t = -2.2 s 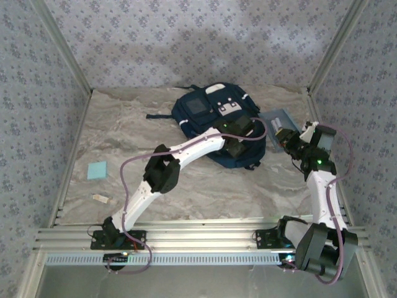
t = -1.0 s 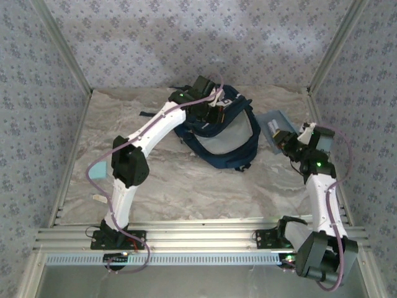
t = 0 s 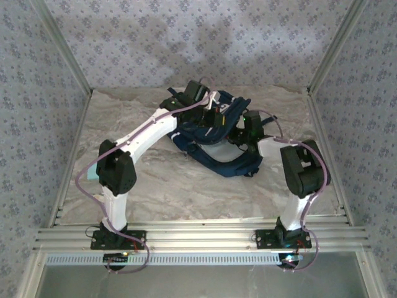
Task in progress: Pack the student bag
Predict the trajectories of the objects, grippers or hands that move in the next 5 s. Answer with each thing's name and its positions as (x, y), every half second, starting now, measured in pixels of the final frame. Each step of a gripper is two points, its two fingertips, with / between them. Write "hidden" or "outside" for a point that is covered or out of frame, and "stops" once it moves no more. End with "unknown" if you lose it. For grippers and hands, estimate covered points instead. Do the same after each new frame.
left gripper: (223, 122)/(224, 119) (208, 119)/(209, 117) (194, 117)/(194, 114) (179, 121)/(179, 118) (181, 134)/(181, 131) (195, 140)/(196, 137) (210, 148)/(211, 143) (217, 149)/(218, 146) (233, 150)/(234, 147) (203, 135)/(203, 132) (189, 131)/(189, 127)
right gripper: (227, 136)/(228, 133) (233, 139)/(235, 135) (240, 142)/(242, 137) (244, 143)/(246, 138) (246, 124)/(248, 119) (249, 117)/(251, 112) (246, 133)/(249, 128) (244, 136)/(246, 132) (243, 136)/(245, 132) (231, 139)/(233, 135) (206, 144)/(206, 139)

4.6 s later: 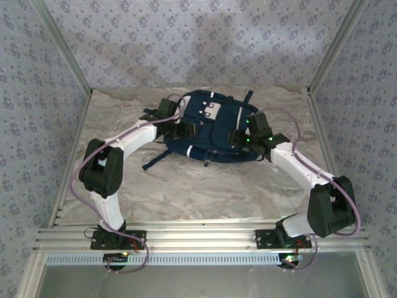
navy blue backpack: (216, 127) (217, 127) (217, 127) (217, 127) (217, 127) (217, 127) (217, 127) (217, 127) (216, 125) (211, 127) (201, 124)
left gripper: (195, 131)/(195, 128) (187, 130)/(187, 127) (187, 129)/(187, 126) (187, 129)/(187, 126) (187, 129)/(187, 126) (187, 129)/(187, 126) (187, 129)/(187, 126) (187, 129)/(187, 126) (185, 126)/(185, 123) (175, 126)/(174, 123) (178, 143)/(177, 139)
right gripper: (228, 140)/(230, 135) (201, 145)/(200, 140) (200, 155)/(197, 151) (203, 159)/(199, 155) (205, 162)/(202, 158) (206, 162)/(204, 158) (208, 161)/(207, 158) (210, 161)/(208, 158) (230, 156)/(228, 153) (212, 158)/(211, 155) (193, 151)/(193, 147)

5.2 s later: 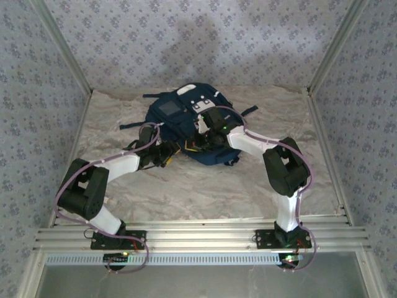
navy blue backpack: (197, 123) (196, 123) (196, 123) (195, 122) (191, 123) stops
left gripper: (180, 150)/(179, 146) (174, 145)/(176, 137) (178, 148)/(178, 142) (176, 147)/(175, 142) (169, 147)/(171, 140) (166, 147)/(170, 138) (167, 147)/(172, 138) (169, 148)/(174, 137) (170, 146)/(175, 134) (170, 142)/(177, 130) (175, 140)/(180, 133)
right gripper: (186, 148)/(186, 144) (185, 147)/(185, 143) (184, 147)/(185, 143) (201, 146)/(201, 143) (209, 144)/(208, 141) (209, 146)/(208, 143) (203, 154)/(201, 151) (196, 162)/(194, 158) (194, 165)/(192, 161) stops

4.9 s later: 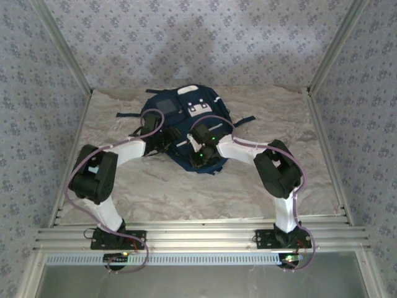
navy blue backpack: (189, 126) (196, 125) (200, 125) (202, 124) (205, 123) (207, 123) (208, 124) (209, 124) (206, 126) (200, 128) (194, 130)
left gripper: (174, 141)/(180, 132) (179, 138)/(179, 135) (185, 132)/(185, 129) (191, 130)/(190, 127) (196, 128)/(195, 125) (200, 128)/(198, 125) (201, 129)/(199, 126) (202, 130)/(200, 127) (198, 130)/(196, 127) (187, 129)/(185, 126) (175, 128)/(174, 124)
right gripper: (194, 165)/(192, 161) (196, 165)/(194, 161) (208, 160)/(207, 156) (205, 155)/(204, 152) (202, 150)/(202, 147) (203, 148)/(203, 145) (208, 149)/(208, 146) (214, 151)/(214, 148) (219, 151)/(219, 148) (223, 150)/(222, 147) (226, 150)/(225, 147)

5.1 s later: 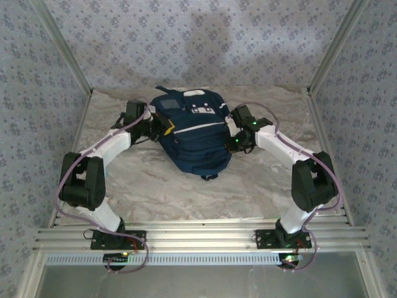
navy blue backpack: (192, 130) (193, 129) (194, 127) (195, 125) (197, 126) (194, 127) (190, 128) (187, 128) stops
left gripper: (173, 127)/(172, 124) (164, 131)/(171, 120) (164, 137)/(174, 122) (178, 147)/(183, 135) (183, 143)/(183, 138) (180, 142)/(178, 138) (174, 141)/(173, 137) (166, 143)/(170, 135) (160, 147)/(172, 133) (158, 149)/(171, 134) (157, 153)/(171, 137)
right gripper: (227, 150)/(226, 147) (205, 156)/(204, 153) (190, 159)/(189, 155) (185, 156)/(184, 152) (204, 157)/(202, 154) (213, 153)/(212, 149) (220, 147)/(219, 143) (217, 146)/(215, 142) (203, 151)/(200, 146) (196, 153)/(192, 148) (191, 155)/(187, 149)

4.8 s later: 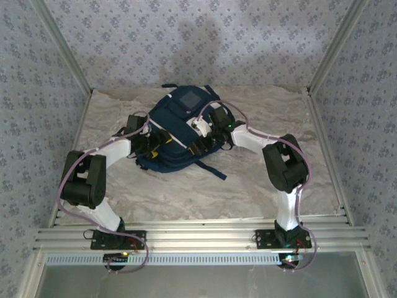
navy blue backpack: (185, 129) (184, 129) (184, 128) (188, 128) (190, 128) (190, 128) (193, 128) (199, 127) stops
left gripper: (158, 153)/(171, 138) (157, 154)/(171, 137) (158, 154)/(173, 136) (164, 154)/(177, 136) (164, 154)/(177, 137) (157, 153)/(169, 139) (159, 154)/(172, 141) (172, 153)/(186, 141) (173, 149)/(187, 137) (162, 150)/(174, 140) (162, 151)/(175, 141)
right gripper: (193, 154)/(189, 148) (187, 157)/(184, 150) (183, 159)/(180, 153) (181, 158)/(178, 152) (181, 159)/(178, 153) (182, 162)/(180, 158) (194, 159)/(192, 155) (209, 155)/(208, 151) (206, 159)/(205, 154) (203, 160)/(201, 155) (203, 158)/(202, 155)

